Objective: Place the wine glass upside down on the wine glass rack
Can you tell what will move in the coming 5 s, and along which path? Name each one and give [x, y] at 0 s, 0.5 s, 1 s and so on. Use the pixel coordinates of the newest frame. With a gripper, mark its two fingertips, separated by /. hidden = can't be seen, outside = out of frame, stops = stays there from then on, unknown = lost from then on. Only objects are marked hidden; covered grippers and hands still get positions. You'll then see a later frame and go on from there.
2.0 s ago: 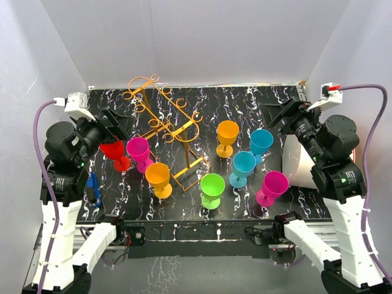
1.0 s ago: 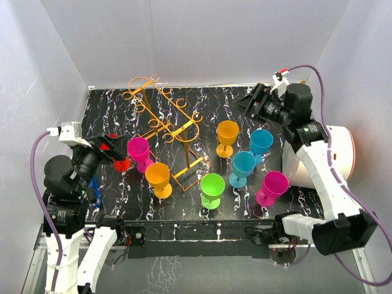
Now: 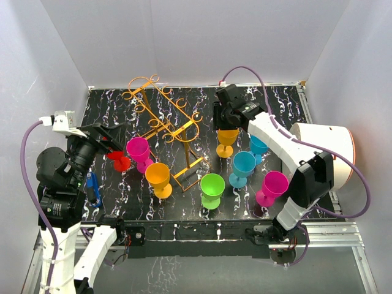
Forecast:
orange wine glass: [227, 137] [227, 137] [227, 132] [231, 100] [233, 79] [216, 70] [206, 67] [200, 64] [198, 63] [178, 65] [146, 69]
robot's left gripper: [103, 122]/[126, 122] [102, 118]/[125, 117] [100, 109]/[124, 109] [125, 103]/[143, 108] [149, 89]/[153, 89] [184, 84]/[185, 72] [182, 72]/[181, 55] [185, 64]/[184, 53] [182, 50]/[181, 45] [182, 46]/[182, 44] [173, 42]/[173, 41]
robot's right gripper: [214, 127]/[222, 127] [216, 131]/[219, 130] [218, 129]/[219, 129] [226, 105]/[228, 105] [236, 80]/[238, 80] [233, 67]/[234, 68] [219, 67]/[220, 67] [215, 66]/[215, 66] [213, 70]/[213, 70] [209, 74]/[209, 75] [212, 75]/[217, 79]

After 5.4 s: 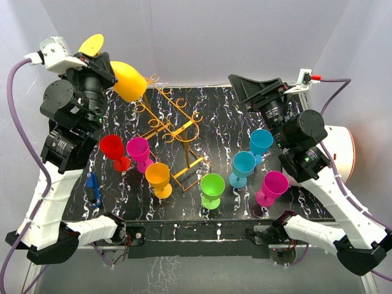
orange wine glass: [118, 72] [105, 93] [105, 111] [109, 117] [116, 118] [122, 119] [124, 118] [124, 115] [126, 114] [131, 113] [133, 113]
robot's left gripper: [103, 54]/[106, 53] [82, 75]/[85, 74] [95, 99]/[97, 98] [104, 101]/[106, 101] [117, 103]/[118, 103] [121, 104]/[123, 105] [124, 104]/[125, 104] [125, 102]/[126, 102] [127, 100]/[129, 101] [128, 99]/[131, 101] [123, 100]/[135, 104]
robot's right gripper: [231, 75]/[240, 78] [227, 81]/[237, 84] [226, 84]/[237, 87] [226, 87]/[236, 90] stops

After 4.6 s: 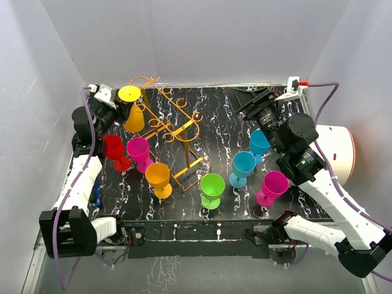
light blue wine glass: [242, 168] [242, 168] [242, 168] [242, 168] [242, 168] [242, 168] [240, 162] [238, 144] [252, 105] [246, 88] [240, 79]
robot's left gripper: [127, 98]/[132, 101] [120, 102]/[135, 106] [114, 115]/[133, 118] [104, 119]/[127, 123] [117, 126]/[133, 128] [124, 126]/[139, 133] [125, 124]/[140, 132] [132, 119]/[142, 126] [148, 105]/[148, 103] [188, 100]/[185, 97] [204, 86]/[202, 83]
robot's right gripper: [226, 87]/[236, 90] [221, 92]/[232, 94] [217, 115]/[231, 118] [228, 145]/[242, 145] [231, 159]/[242, 159] [231, 160]/[237, 160] [233, 157]/[235, 157] [234, 136]/[236, 136] [256, 105]/[257, 106] [257, 89]/[258, 89] [250, 88]/[250, 87]

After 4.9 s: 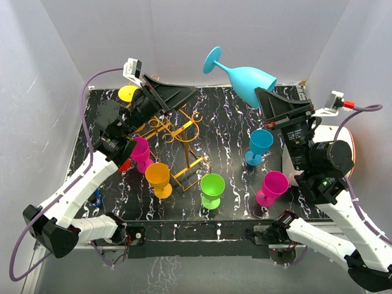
light blue wine glass: [244, 80] [222, 77] [218, 80] [214, 83] [212, 83] [202, 85] [163, 95] [144, 108] [124, 121] [128, 132] [134, 132]
robot's left gripper: [197, 91]/[196, 87] [210, 84]/[209, 80] [199, 70]/[197, 67] [196, 67]/[196, 66] [196, 61]/[195, 61] [196, 62]/[197, 62] [157, 68]/[159, 69] [121, 92]/[124, 92] [125, 103]/[128, 103] [120, 111]/[123, 111] [132, 113]/[134, 113]
robot's right gripper: [257, 87]/[257, 87] [238, 87]/[238, 86] [235, 90]/[235, 89] [231, 97]/[231, 97] [226, 101]/[226, 101] [223, 103]/[226, 100] [226, 104]/[231, 102] [226, 103]/[234, 102] stops

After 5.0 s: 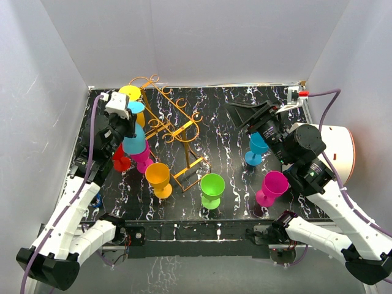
light blue wine glass: [134, 132] [135, 132] [137, 131] [136, 130] [143, 125] stops
robot's left gripper: [133, 114]/[135, 114] [134, 114]/[136, 115] [137, 115]/[139, 115] [136, 113]/[138, 114] [138, 113]/[143, 115] [135, 117]/[147, 121] [121, 133]/[141, 136] [118, 153]/[129, 146] [121, 154]/[130, 149] [124, 155]/[128, 153] [122, 159]/[123, 159]
robot's right gripper: [226, 103]/[236, 103] [228, 103]/[239, 103] [230, 103]/[241, 103] [230, 103]/[242, 103] [231, 105]/[242, 105] [231, 106]/[242, 106] [214, 119]/[228, 118] [212, 123]/[225, 122] [216, 120]/[229, 119] [219, 119]/[233, 118] [219, 119]/[233, 118]

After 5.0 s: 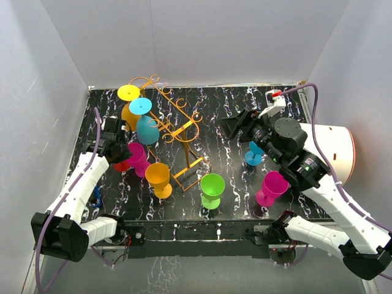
pink wine glass: [138, 159] [127, 152] [101, 144] [79, 127] [114, 105] [148, 82] [173, 67] [175, 69] [176, 72] [187, 75] [200, 73]
robot's left gripper: [123, 158]/[124, 158] [113, 154]/[114, 153] [88, 150]/[89, 150] [60, 136]/[61, 135] [112, 88]/[113, 88] [147, 66]/[148, 66] [151, 66]/[151, 66] [154, 68]/[154, 68] [158, 77]/[158, 77] [160, 85]/[164, 86] [153, 86]/[161, 90]
robot's right gripper: [219, 119]/[233, 119] [218, 118]/[231, 118] [210, 115]/[221, 115] [210, 112]/[221, 110] [205, 98]/[206, 103] [203, 80]/[200, 91] [195, 64]/[189, 78] [192, 58]/[189, 66] [192, 60]/[191, 64] [200, 61]/[199, 64] [217, 59]/[217, 60]

